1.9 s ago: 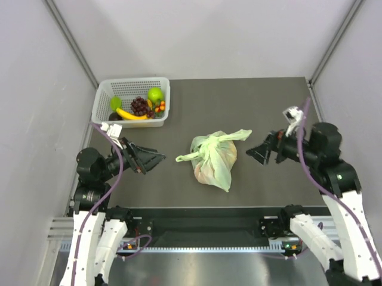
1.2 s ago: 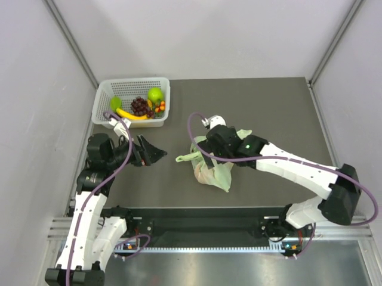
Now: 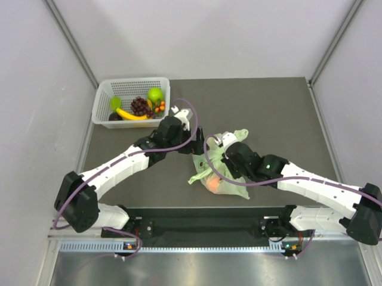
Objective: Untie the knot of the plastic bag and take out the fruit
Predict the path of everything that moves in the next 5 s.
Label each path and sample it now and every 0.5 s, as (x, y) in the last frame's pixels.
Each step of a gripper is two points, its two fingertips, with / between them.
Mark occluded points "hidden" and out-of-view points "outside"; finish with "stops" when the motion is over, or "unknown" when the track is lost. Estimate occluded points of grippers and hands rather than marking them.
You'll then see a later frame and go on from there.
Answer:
light green plastic bag: (220, 167) (220, 167) (222, 165) (226, 164) (232, 163) (231, 164) (228, 164) (218, 164) (207, 163) (205, 162) (210, 160)
orange fruit: (214, 184) (215, 185) (218, 186) (226, 185) (233, 185) (233, 185) (233, 186) hidden hidden hidden (217, 175)
robot's left gripper: (191, 146)/(208, 148) (205, 150)/(215, 154) (210, 154)/(210, 154) (179, 138)/(179, 138) (199, 147)/(214, 152) (211, 142)/(227, 147) (214, 142)/(214, 142) (180, 133)/(180, 133) (181, 146)/(181, 146) (180, 144)/(180, 144) (175, 145)/(175, 145)
robot's right gripper: (230, 166)/(231, 166) (229, 165)/(229, 165) (232, 162)/(232, 162) (250, 156)/(251, 156) (242, 159)/(243, 158) (240, 160)/(240, 160) (242, 158)/(243, 158) (253, 150)/(265, 151) (212, 161)/(230, 148) (212, 152)/(213, 151) (259, 142)/(260, 142)

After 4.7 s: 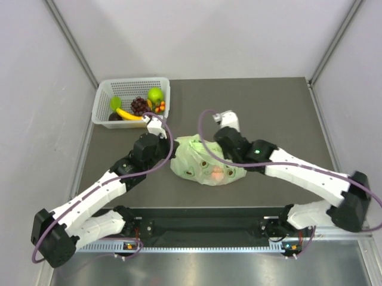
light green plastic bag: (206, 161) (214, 159) (212, 162) (210, 161) (209, 161) (208, 158) (209, 151) (207, 158) (205, 163) (204, 160) (206, 140)
robot's left gripper: (177, 143)/(177, 143) (170, 146)/(170, 146) (161, 147)/(177, 148) (176, 125)/(195, 132) (192, 139)/(205, 152) (194, 150)/(194, 150) (186, 121)/(186, 121) (183, 150)/(183, 150) (178, 151)/(178, 151) (174, 149)/(174, 149) (179, 129)/(179, 129)
robot's right gripper: (228, 145)/(228, 145) (265, 148)/(265, 148) (255, 149)/(265, 150) (246, 148)/(266, 145) (245, 151)/(266, 147) (244, 152)/(264, 148) (237, 140)/(258, 135) (214, 128)/(235, 118) (196, 147)/(209, 133) (203, 132)/(203, 132) (211, 89)/(211, 89)

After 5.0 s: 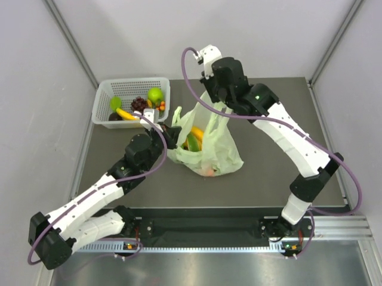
light green plastic bag: (207, 138) (196, 134) (189, 150) (187, 151) (191, 151) (197, 154) (200, 156) (203, 157) (205, 157) (205, 160) (206, 161)
orange fruit: (210, 170) hidden (210, 155) hidden (205, 155) (207, 154) (208, 154) stops
robot's left gripper: (179, 127)/(179, 127) (178, 144)/(178, 144) (169, 161)/(173, 161) (161, 162)/(172, 162) (160, 140)/(178, 143) (181, 139)/(198, 149) (188, 146)/(191, 148) (185, 135)/(185, 135) (193, 128)/(193, 128) (196, 148)/(196, 148) (204, 140)/(204, 140)
robot's right gripper: (212, 86)/(212, 86) (212, 98)/(212, 98) (205, 144)/(214, 135) (197, 153)/(215, 142) (217, 159)/(217, 159) (239, 171)/(240, 170) (241, 170)/(241, 170) (254, 164)/(254, 164) (260, 153)/(269, 154) (251, 153)/(259, 149) (219, 166)/(219, 166)

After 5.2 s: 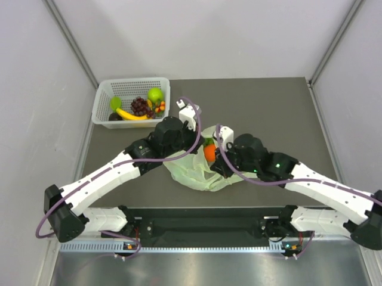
orange fruit: (211, 153) (209, 155) (208, 157) (209, 159) (218, 156) (217, 144) (199, 119) (171, 105) (158, 108) (157, 111) (156, 114)
robot's left gripper: (204, 140)/(204, 140) (202, 145)/(202, 145) (198, 155)/(198, 155) (195, 158)/(195, 158) (194, 155)/(194, 155) (192, 150)/(192, 150) (172, 152)/(190, 155) (153, 152)/(171, 152) (136, 156)/(154, 152) (139, 154)/(158, 153) (159, 154)/(178, 155)
robot's right gripper: (210, 167)/(211, 167) (215, 148)/(217, 147) (202, 151)/(220, 145) (204, 153)/(214, 150) (211, 148)/(223, 144) (210, 158)/(217, 154) (190, 103)/(199, 99) (155, 94)/(165, 88) (149, 108)/(159, 102) (151, 108)/(168, 99) (184, 103)/(201, 89)

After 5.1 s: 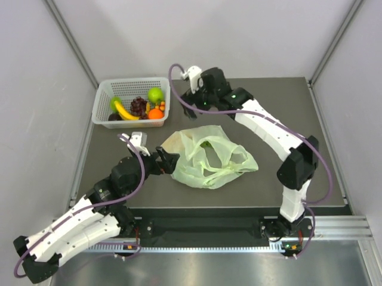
light green plastic bag: (206, 157) (206, 156) (204, 157) (213, 155) (228, 155) (228, 163) stops
watermelon slice: hidden hidden hidden hidden hidden (213, 176) (213, 178) (213, 178) (213, 179) (212, 180) (204, 184)
robot's left gripper: (159, 153)/(178, 154) (159, 154)/(178, 154) (159, 155)/(176, 155) (163, 156)/(180, 158) (178, 160)/(194, 164) (186, 161)/(201, 167) (207, 187)/(217, 196) (206, 173)/(219, 178) (208, 170)/(219, 174) (212, 173)/(218, 176) (206, 183)/(213, 187)
robot's right gripper: (185, 113)/(200, 99) (182, 147)/(192, 133) (181, 141)/(183, 139) (204, 129)/(205, 129) (226, 131)/(226, 131) (218, 137)/(238, 134) (233, 130)/(255, 127) (236, 134)/(259, 131) (235, 140)/(258, 135) stops

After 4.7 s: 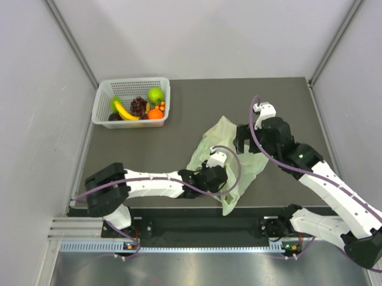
light green plastic bag: (227, 163) (228, 163) (227, 164) (227, 164) (227, 164) (227, 164) (227, 164) (227, 164) (228, 163) (231, 161) (233, 157)
watermelon slice: (211, 180) (199, 187) (167, 143) (153, 120) (147, 107) stops
robot's left gripper: (210, 177)/(217, 180) (195, 186)/(202, 189) (159, 138)/(167, 138) (144, 110)/(151, 109) (143, 108)/(150, 107) (130, 101)/(149, 94) (165, 135)/(183, 135) (196, 188)/(196, 188) (213, 190)/(213, 190) (205, 166)/(205, 166) (203, 150)/(208, 151)
robot's right gripper: (235, 141)/(257, 136) (235, 140)/(257, 136) (233, 140)/(254, 135) (231, 140)/(252, 134) (232, 137)/(253, 131) (234, 137)/(255, 130) (235, 133)/(257, 128) (238, 135)/(259, 129) (238, 136)/(259, 130) (234, 137)/(255, 131) (231, 139)/(252, 132)

